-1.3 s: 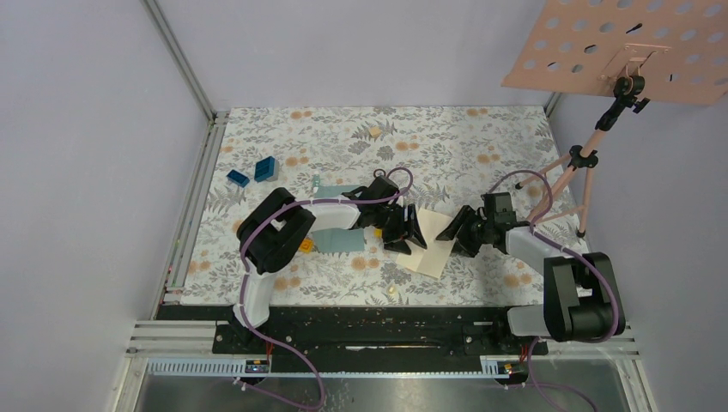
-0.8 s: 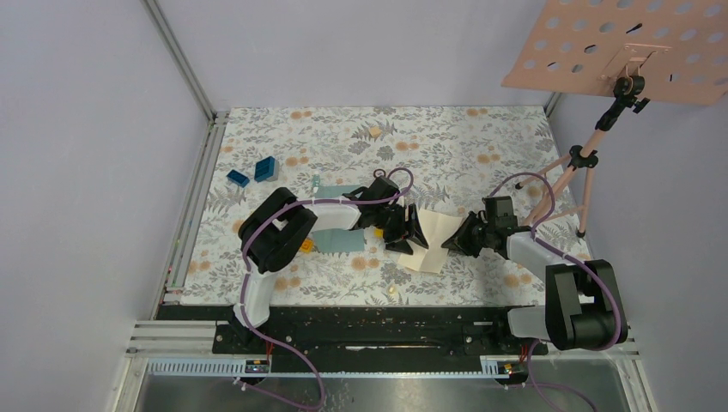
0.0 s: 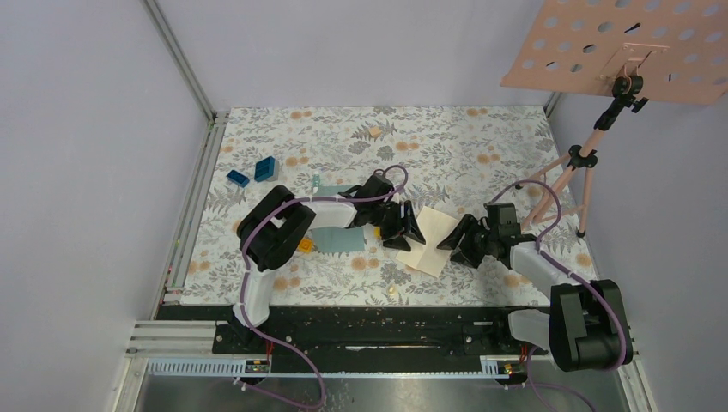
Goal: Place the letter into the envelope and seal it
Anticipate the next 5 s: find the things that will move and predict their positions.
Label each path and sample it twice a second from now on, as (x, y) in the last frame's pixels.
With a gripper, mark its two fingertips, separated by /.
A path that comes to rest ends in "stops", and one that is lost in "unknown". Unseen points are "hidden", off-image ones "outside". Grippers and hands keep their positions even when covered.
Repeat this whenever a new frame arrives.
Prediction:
robot's left gripper: (411, 249)/(425, 242) (412, 249)/(425, 242) (402, 255)/(416, 248) (414, 215)/(427, 208) (419, 216)/(431, 209) (418, 219)/(429, 211) (417, 220)/(428, 213) (415, 222)/(426, 214) (410, 225)/(422, 218) (407, 238)/(419, 231) (409, 243)/(421, 235)
robot's right gripper: (438, 246)/(451, 257) (434, 254)/(437, 258) (432, 236)/(432, 236) (434, 243)/(448, 251) (438, 249)/(453, 257) (430, 248)/(444, 260) (429, 248)/(434, 254) (432, 258)/(432, 258) (430, 241)/(430, 241) (428, 236)/(438, 250) (431, 249)/(440, 263)

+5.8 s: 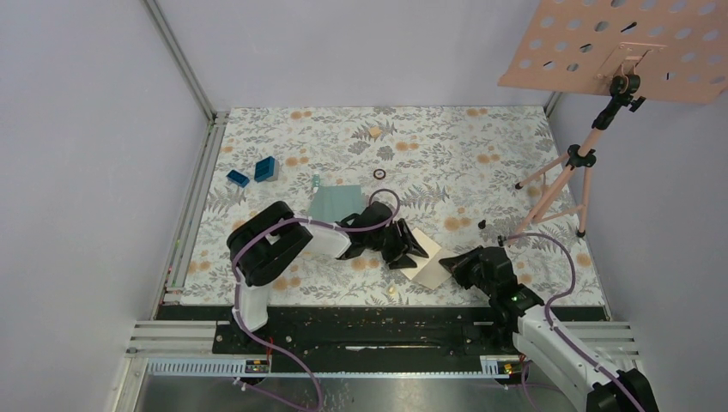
cream paper letter: (425, 258) (417, 256) (415, 252) (418, 252) (417, 251) (412, 249) (412, 247) (412, 246) (416, 246) stops
robot's left gripper: (416, 265)/(427, 256) (414, 260)/(425, 252) (405, 252)/(416, 243) (408, 252)/(418, 244) (409, 251)/(419, 243) (411, 251)/(421, 242) (392, 241)/(402, 231) (396, 242)/(406, 233) (402, 243)/(413, 234) stops
robot's right gripper: (441, 261)/(441, 261) (434, 254)/(434, 254) (421, 246)/(433, 252) (432, 252)/(440, 258) (435, 253)/(435, 253) (423, 249)/(423, 249) (421, 248)/(421, 248) (419, 245)/(419, 245) (414, 244)/(415, 244) (405, 239)/(419, 247) (409, 240)/(411, 241)

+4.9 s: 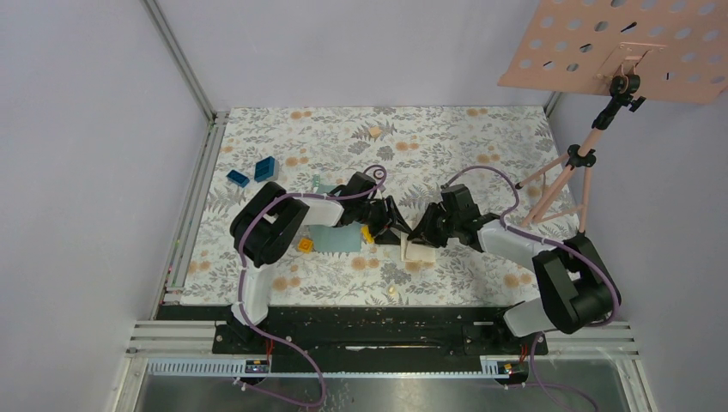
robot's right gripper: (409, 238)/(412, 240) (405, 241)/(410, 245) (405, 233)/(410, 236) (425, 243)/(425, 243) (425, 229)/(425, 229) (426, 251)/(426, 251) (425, 259)/(425, 259) (416, 235)/(429, 240) (429, 233)/(429, 233) (424, 229)/(424, 229) (426, 252)/(426, 252)

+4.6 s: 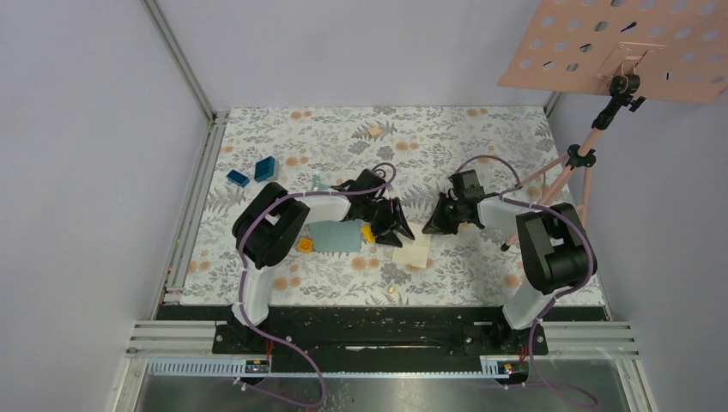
robot's right gripper: (424, 231)/(424, 231) (426, 262)/(426, 262) (423, 243)/(442, 251) (417, 245)/(433, 257) (430, 256)/(442, 270) (417, 253)/(425, 269) (416, 247)/(424, 262) (427, 253)/(437, 269) (415, 245)/(424, 261) (419, 240)/(430, 255) (421, 233)/(435, 245)

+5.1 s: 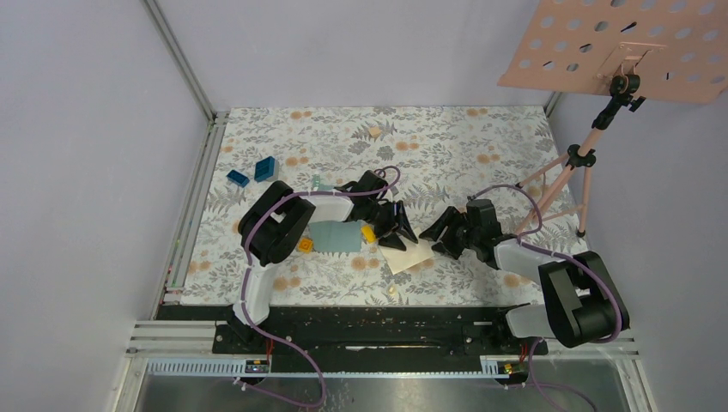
cream paper letter: (406, 253) (405, 253) (404, 254) (409, 257) (414, 262) stops
robot's left gripper: (406, 249)/(417, 242) (406, 250)/(417, 243) (407, 250)/(418, 243) (411, 249)/(422, 242) (413, 263)/(424, 256) stops
robot's right gripper: (420, 236)/(432, 247) (419, 246)/(423, 251) (422, 251)/(422, 251) (426, 255)/(426, 255) (423, 258)/(433, 267) (429, 259)/(441, 271) (431, 265)/(440, 276) (430, 264)/(440, 276) (434, 267)/(446, 279) (428, 264)/(436, 278) (431, 267)/(434, 272)

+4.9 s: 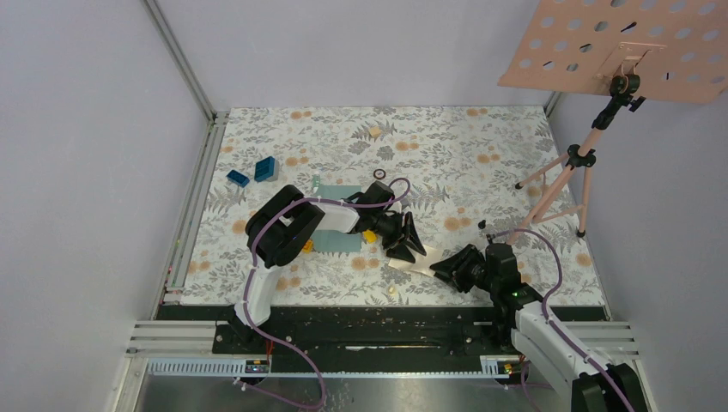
robot's right gripper: (431, 266)/(435, 273) (433, 272)/(433, 272) (429, 265)/(435, 272) (428, 264)/(430, 266) (432, 266)/(432, 266) (435, 269)/(435, 269) (422, 264)/(435, 270) (423, 264)/(439, 272) (427, 257)/(431, 259) stops

